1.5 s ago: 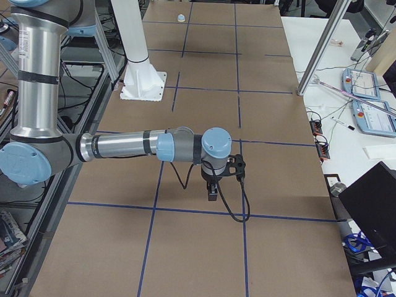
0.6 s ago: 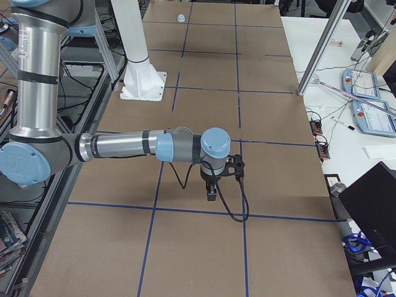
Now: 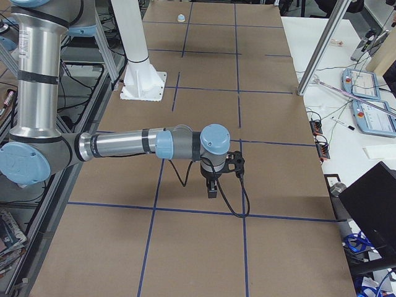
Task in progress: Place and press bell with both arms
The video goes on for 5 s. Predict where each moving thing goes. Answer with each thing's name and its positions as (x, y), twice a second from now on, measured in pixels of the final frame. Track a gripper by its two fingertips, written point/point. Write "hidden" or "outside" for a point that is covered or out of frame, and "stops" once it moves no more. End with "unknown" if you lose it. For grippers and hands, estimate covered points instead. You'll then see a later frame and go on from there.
small blue and white bell: (181, 18) (181, 18) (181, 18) (181, 18) (181, 18) (181, 18) (181, 18) (185, 19) (195, 23) (207, 30) (219, 44)
robot's left gripper: outside/(210, 1) (204, 5)/(202, 9) (192, 9)/(191, 13) (186, 16)/(185, 20) (184, 17)/(182, 22) (183, 17)/(181, 22) (183, 18)/(181, 22) (184, 20)/(182, 23) (193, 22)/(192, 23) (208, 30)/(207, 31) (222, 45)/(222, 47)
robot's right gripper: (209, 172)/(211, 194) (209, 168)/(211, 189) (209, 164)/(212, 185) (209, 165)/(212, 186) (209, 165)/(211, 186) (209, 165)/(211, 186) (209, 164)/(211, 185) (210, 159)/(212, 180) (209, 157)/(212, 178) (208, 155)/(210, 176) (207, 155)/(209, 176)

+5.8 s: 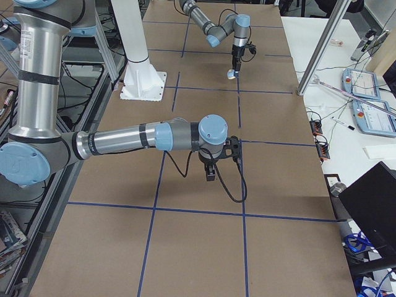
small blue and white bell: (232, 74) (228, 80) (224, 85) (223, 88) (225, 89) hidden hidden hidden hidden (225, 89) (225, 89)
robot's left gripper: (233, 73)/(235, 77) (227, 82)/(229, 88) (223, 85)/(225, 91) (223, 86)/(225, 91) (225, 82)/(229, 90) (231, 69)/(235, 75) (230, 50)/(232, 55) (226, 40)/(227, 45) (224, 32)/(223, 38) (223, 28)/(222, 34) (223, 28)/(222, 34)
robot's right gripper: (206, 155)/(209, 176) (206, 157)/(208, 178) (205, 158)/(207, 179) (205, 158)/(208, 178) (205, 157)/(208, 178) (215, 147)/(216, 167) (229, 114)/(229, 130) (223, 86)/(222, 98) (226, 81)/(225, 85) (228, 83)/(228, 83) (226, 85)/(226, 85)

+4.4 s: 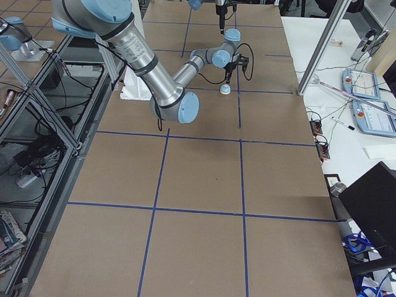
robot's left gripper: (223, 29)/(222, 35) (223, 28)/(222, 34) (223, 28)/(222, 34) (221, 26)/(220, 32) (220, 26)/(219, 32) (220, 26)/(219, 32) (216, 19)/(214, 25) (218, 2)/(215, 7) outside outside outside/(216, 1)
robot's right gripper: (227, 84)/(227, 84) (226, 85)/(226, 85) (226, 86)/(226, 86) (225, 86)/(225, 86) (225, 83)/(225, 83) (227, 86)/(227, 86) (229, 117)/(229, 119) (221, 156)/(223, 171) (216, 178)/(219, 199) (214, 175)/(217, 196) (213, 175)/(217, 196)

